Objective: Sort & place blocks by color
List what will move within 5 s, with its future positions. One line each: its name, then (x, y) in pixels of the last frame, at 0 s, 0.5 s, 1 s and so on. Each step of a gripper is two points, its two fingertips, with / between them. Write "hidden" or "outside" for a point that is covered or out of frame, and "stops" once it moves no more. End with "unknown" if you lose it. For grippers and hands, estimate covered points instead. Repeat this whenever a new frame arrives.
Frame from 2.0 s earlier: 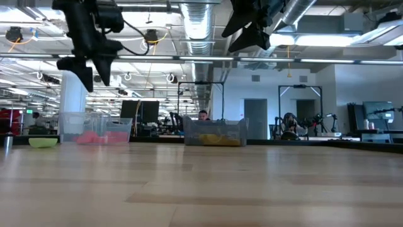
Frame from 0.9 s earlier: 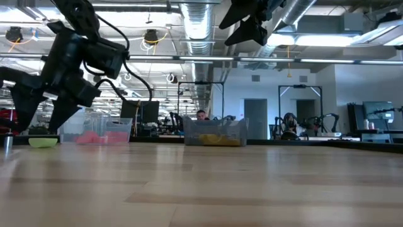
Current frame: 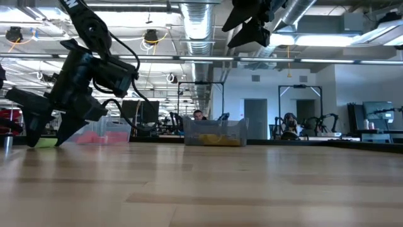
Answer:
yellow arch block: (43, 143) (58, 133) (180, 74) (227, 62) hidden hidden hidden hidden hidden (322, 152) (321, 152)
robot's left gripper: (52, 146)/(27, 146) (57, 138)/(50, 136) (185, 83)/(185, 81) (230, 66)/(231, 60) outside outside outside outside outside outside (323, 125)/(331, 128)
robot's right gripper: (223, 31)/(229, 47) (226, 33)/(232, 49) (249, 25)/(254, 39) (270, 3)/(275, 19) outside outside outside outside outside outside outside

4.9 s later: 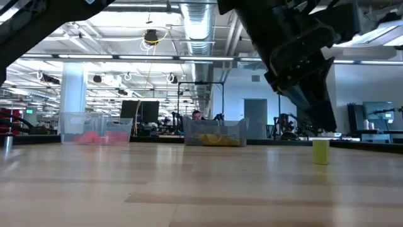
robot's left gripper: (321, 125)/(329, 128) (310, 128)/(329, 125) (313, 128)/(344, 118) (310, 137)/(343, 131) (302, 163)/(335, 162) (304, 166)/(316, 166) (393, 88)/outside outside outside outside outside

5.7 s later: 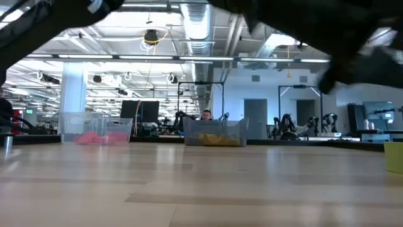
yellow arch block: (397, 158) (397, 158) (397, 158) (397, 158) (397, 158) hidden (399, 143) hidden hidden hidden hidden
robot's left gripper: outside (239, 69)/(241, 65) (176, 43)/(172, 35) (177, 42)/(175, 30) (174, 41)/(172, 27) (163, 43)/(160, 28) (162, 45)/(159, 29) (159, 46)/(157, 31) (157, 46)/(154, 29) (151, 44)/(150, 24) (41, 35)/outside
robot's right gripper: outside outside outside (400, 62)/outside (385, 153)/(392, 148) outside outside outside outside outside outside

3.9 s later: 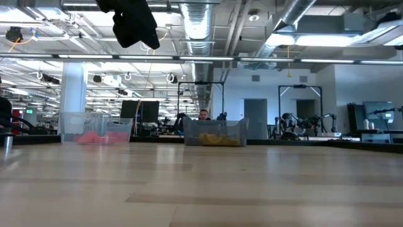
robot's left gripper: (157, 47)/(154, 32) (152, 44)/(150, 25) (88, 40)/(83, 10) outside outside outside outside outside (62, 70)/(69, 52) outside outside
robot's right gripper: outside outside outside outside/(400, 31) (391, 12)/(385, 37) (400, 10)/(393, 35) outside/(398, 34) outside/(397, 31) outside outside outside

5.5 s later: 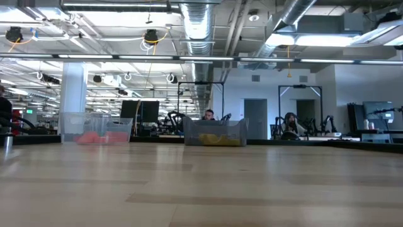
yellow arch block: hidden hidden (237, 22) (234, 42) (229, 76) (224, 110) (216, 130) (212, 139) stops
robot's left gripper: outside outside outside (145, 3)/outside (134, 16)/outside (121, 13)/outside (111, 1)/outside outside outside outside (116, 3)/outside
robot's right gripper: outside outside outside (231, 60)/(234, 67) (226, 95)/(231, 100) (220, 110)/(227, 115) (218, 100)/(229, 107) (235, 43)/(243, 55) outside/(283, 18) (312, 1)/(309, 16) (318, 26)/(317, 27)

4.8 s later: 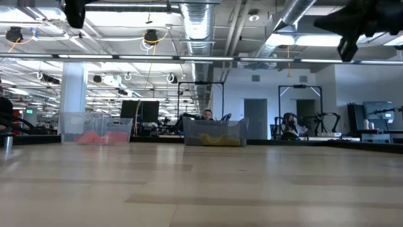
robot's left gripper: outside (110, 14)/(108, 3) (111, 22)/(109, 13) (100, 17)/(100, 16) (102, 40)/(102, 40) (104, 50)/(104, 50) (109, 67)/(109, 67) stops
robot's right gripper: (314, 22)/(314, 23) (321, 32)/(321, 32) (316, 49)/(316, 49) (321, 58)/(321, 58) (327, 60)/(327, 60) (321, 61)/(321, 61) (320, 59)/(320, 60) (322, 61)/(321, 62) stops

